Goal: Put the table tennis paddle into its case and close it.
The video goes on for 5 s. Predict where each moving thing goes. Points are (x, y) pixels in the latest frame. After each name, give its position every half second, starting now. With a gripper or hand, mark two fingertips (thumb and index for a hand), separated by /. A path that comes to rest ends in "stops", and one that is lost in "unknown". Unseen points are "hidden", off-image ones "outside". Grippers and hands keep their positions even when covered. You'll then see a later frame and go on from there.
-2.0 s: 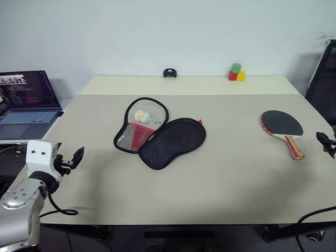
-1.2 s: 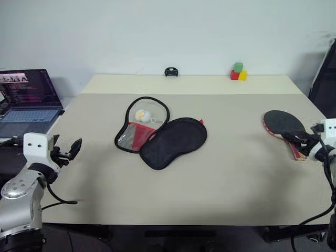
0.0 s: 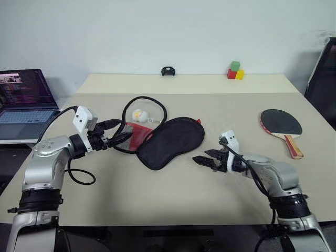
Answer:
black and red paddle case: (158, 134) (153, 134) (154, 134) (152, 135) (161, 141) (172, 148) (185, 149) (195, 150) (199, 149) stops
white duck keychain: (140, 116) (136, 117) (137, 117) (135, 117) (142, 119) (149, 121) (157, 125) (163, 128) (166, 128) stops
left gripper: (122, 121)/(133, 133) (127, 128)/(135, 142) (127, 128)/(135, 142) (128, 131)/(135, 145) (135, 133)/(143, 148) (144, 135)/(151, 151) (158, 137)/(163, 154) (168, 139)/(172, 156) (168, 137)/(172, 154) stops
right gripper: (192, 158)/(204, 152) (170, 154)/(178, 150) (156, 152)/(162, 150) (164, 157)/(167, 155) (178, 162)/(180, 160) (196, 169)/(198, 166) (217, 164)/(218, 162) (232, 159)/(233, 157) (237, 156)/(238, 154) (235, 154)/(237, 152) (241, 146)/(248, 144)

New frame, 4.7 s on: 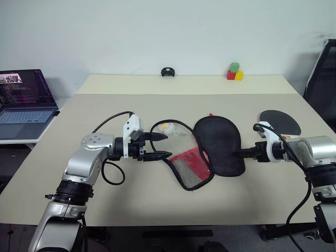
table tennis paddle: (282, 129) (282, 129) (282, 129) (282, 129) (282, 129) (282, 129) (282, 129) (281, 126) (266, 120) (240, 118) (231, 125)
left gripper: (168, 137)/(172, 154) (169, 136)/(174, 152) (169, 136)/(174, 151) (169, 135)/(175, 150) (170, 135)/(176, 150) (168, 134)/(173, 149) (166, 134)/(172, 149) (161, 135)/(167, 150) (159, 137)/(165, 151) stops
right gripper: (233, 154)/(235, 152) (247, 140)/(257, 138) (261, 132)/(278, 130) (269, 135)/(286, 129) (276, 138)/(291, 127) (282, 145)/(295, 135) (282, 145)/(291, 139) (282, 142)/(290, 138) (269, 138)/(277, 135) (244, 136)/(252, 135) (234, 144)/(242, 142)

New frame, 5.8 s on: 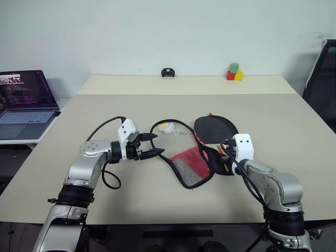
table tennis paddle: (217, 136) (218, 137) (219, 138) (219, 139) (219, 139) (220, 139) (221, 139) (223, 140) stops
black and red paddle case: (200, 150) (200, 150) (201, 150) (201, 150) (207, 147) (215, 144) (220, 142) (223, 141) (226, 146) stops
white duck keychain: (167, 128) (167, 128) (167, 128) (167, 128) (168, 127) (168, 127) (170, 126) (172, 126) stops
left gripper: (158, 136)/(165, 150) (158, 136)/(165, 151) (157, 137)/(165, 151) (157, 138)/(164, 152) (152, 140)/(160, 154) (146, 144)/(154, 156) (172, 135)/(180, 148) (191, 131)/(198, 145) (218, 129)/(225, 143) (217, 132)/(225, 146) (177, 127)/(185, 141)
right gripper: (218, 156)/(226, 153) (216, 155)/(228, 151) (213, 153)/(230, 148) (209, 150)/(231, 145) (212, 148)/(230, 139) (219, 149)/(231, 134) (219, 151)/(230, 136) (220, 152)/(230, 138) (243, 143)/(256, 127) (244, 145)/(259, 132) (239, 150)/(254, 142)

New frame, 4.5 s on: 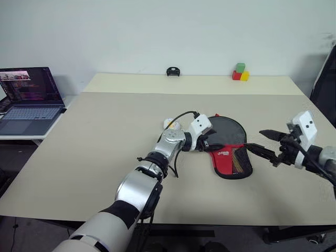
table tennis paddle: (224, 140) (225, 140) (222, 140) (217, 141) (207, 148) (192, 159) (191, 169) stops
black and red paddle case: (226, 146) (226, 146) (224, 146) (218, 148) (207, 155) (192, 167) (191, 179) stops
white duck keychain: (173, 126) (174, 126) (172, 126) (168, 127) (167, 127) (167, 128) (167, 134) stops
left gripper: (217, 132)/(225, 146) (177, 127)/(185, 141) (164, 123)/(173, 137) (157, 136)/(165, 150) (150, 160)/(156, 176) (151, 175)/(154, 195) (152, 179)/(154, 199) (154, 179)/(156, 199) (154, 170)/(159, 188) (149, 152)/(158, 166) (142, 143)/(154, 154)
right gripper: (244, 145)/(259, 132) (239, 150)/(254, 142) (233, 152)/(246, 146) (225, 155)/(229, 153) (214, 164)/(216, 162) (198, 177)/(201, 174) (196, 190)/(198, 187) (198, 191)/(201, 187) (204, 180)/(214, 173) (201, 166)/(214, 154) (184, 169)/(194, 153)

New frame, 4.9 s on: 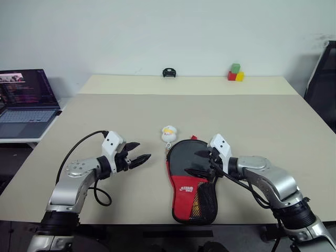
table tennis paddle: (193, 170) (193, 170) (192, 170) (192, 170) (193, 170) (194, 170) (195, 169) (201, 170) stops
black and red paddle case: (193, 181) (193, 180) (192, 180) (192, 180) (193, 180) (194, 180) (195, 180) (200, 181) stops
white duck keychain: (169, 134) (168, 134) (168, 134) (168, 135) (171, 135) (180, 134) hidden hidden hidden hidden hidden
white VR controller: hidden hidden hidden hidden hidden hidden hidden (3, 122) (2, 119) (9, 99) (19, 100)
left gripper: (140, 144)/(151, 155) (151, 138)/(163, 149) (161, 132)/(174, 142) (168, 132)/(177, 139) (171, 133)/(177, 138) (179, 132)/(185, 137) (196, 130)/(201, 134) (208, 132)/(212, 135) (195, 127)/(199, 131) (186, 125)/(190, 129) (193, 121)/(197, 125)
right gripper: (184, 170)/(194, 153) (183, 168)/(194, 153) (182, 167)/(193, 153) (181, 167)/(193, 153) (182, 168)/(194, 154) (182, 168)/(194, 155) (182, 168)/(195, 156) (182, 169)/(194, 157) (181, 170)/(193, 158) (182, 171)/(195, 159) (187, 175)/(201, 162)
human hand: outside outside outside outside outside outside outside (1, 107)/(12, 122) outside (2, 81)/(13, 105) (16, 80)/(25, 104)

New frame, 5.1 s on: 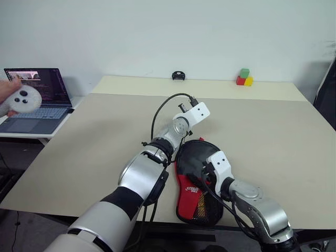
white duck keychain: hidden hidden hidden (183, 131) (180, 131) (177, 131) (177, 131) (175, 130) (173, 131) hidden hidden
white VR controller: (21, 100) (15, 128) hidden hidden hidden hidden hidden hidden hidden hidden hidden
left gripper: (194, 120)/(198, 124) (201, 133)/(204, 137) (192, 129)/(200, 137) (182, 130)/(191, 142) (181, 137)/(189, 153) (190, 147)/(197, 166) (190, 153)/(199, 170) (189, 156)/(198, 173) (187, 157)/(196, 174) (184, 159)/(193, 174) (191, 156)/(200, 171)
right gripper: (187, 175)/(202, 163) (187, 175)/(202, 163) (185, 175)/(200, 162) (192, 179)/(206, 166) (204, 185)/(216, 170) (207, 170)/(219, 157) (190, 145)/(202, 134) (175, 127)/(187, 119) (166, 130)/(177, 124) (171, 133)/(175, 130) (177, 132)/(181, 129)
human hand: (18, 79)/(27, 104) (20, 109)/(37, 125) outside outside outside outside outside outside outside outside outside

